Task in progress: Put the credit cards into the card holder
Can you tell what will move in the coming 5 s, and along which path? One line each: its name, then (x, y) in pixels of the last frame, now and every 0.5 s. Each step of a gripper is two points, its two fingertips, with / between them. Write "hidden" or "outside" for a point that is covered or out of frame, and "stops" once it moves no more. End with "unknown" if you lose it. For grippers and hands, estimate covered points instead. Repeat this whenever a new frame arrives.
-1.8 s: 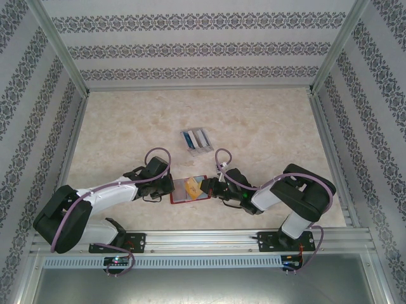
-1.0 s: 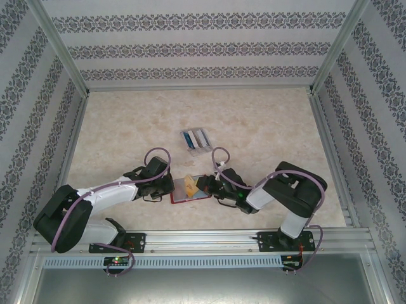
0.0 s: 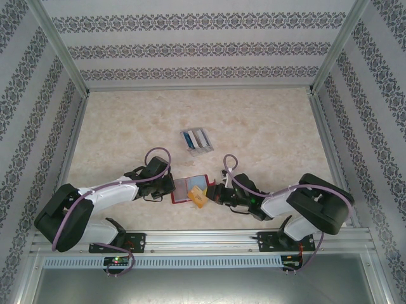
orange credit card: (198, 196) (197, 196) (193, 190) (187, 185) (188, 186) (187, 189) (185, 191) stops
robot's left gripper: (173, 188)/(173, 188) (173, 188)/(173, 188) (174, 188)/(174, 188) (174, 188)/(174, 188) (174, 189)/(174, 189) (175, 190)/(175, 190) (174, 190)/(176, 189) (167, 193)/(173, 190) (169, 196)/(170, 196) (169, 195)/(170, 195) (167, 196)/(178, 193)
robot's right gripper: (204, 192)/(204, 192) (204, 192)/(204, 192) (198, 186)/(198, 186) (194, 181)/(194, 181) (192, 182)/(193, 183) (194, 186)/(194, 186) (190, 187)/(191, 187) (192, 186)/(194, 187) (188, 189)/(188, 189) (192, 183)/(196, 185) (212, 180)/(222, 180)

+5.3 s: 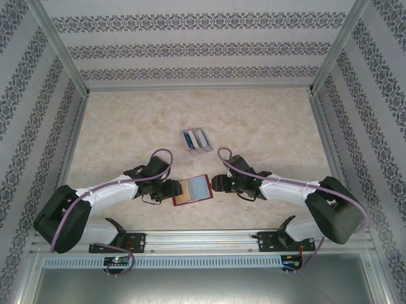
robot's left gripper: (170, 196)/(180, 193) (172, 195)/(180, 193) (173, 193)/(180, 191) (174, 192)/(181, 190) (175, 190)/(181, 189) (181, 178)/(186, 177) (189, 181)/(196, 179) (190, 182)/(198, 180) (183, 181)/(187, 180) (173, 189)/(178, 187) (173, 188)/(182, 185)
robot's right gripper: (214, 184)/(224, 184) (220, 178)/(228, 178) (216, 179)/(221, 179) (217, 178)/(221, 179) (218, 181)/(219, 181) (204, 184)/(204, 185) (202, 182)/(202, 182) (210, 180)/(210, 180) (198, 180)/(199, 180) (195, 181)/(196, 181) (196, 177)/(199, 177)

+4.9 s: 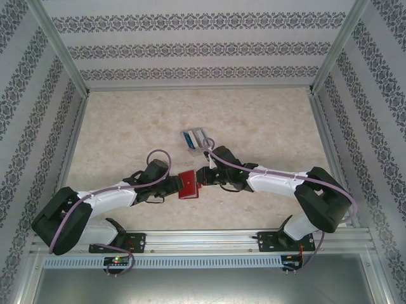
robot's right gripper: (197, 177)/(199, 177) (196, 180)/(203, 180) (196, 181)/(202, 181) (194, 181)/(198, 181) (196, 182)/(196, 182) (192, 180)/(193, 180) (190, 181)/(191, 181) (189, 182)/(190, 182) (189, 183)/(189, 183) (191, 184)/(191, 184) (194, 180)/(202, 178)

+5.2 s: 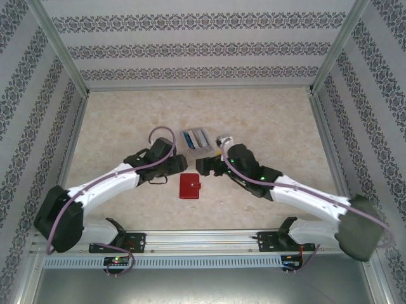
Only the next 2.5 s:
robot's left gripper: (169, 169)/(183, 164) (128, 143)/(155, 139) (114, 157)/(138, 158) (117, 142)/(139, 142) stops
robot's right gripper: (197, 160)/(216, 155) (255, 127)/(282, 126) (262, 154)/(285, 153) (266, 144)/(288, 145) (263, 136)/(285, 137) (262, 137)/(283, 138)

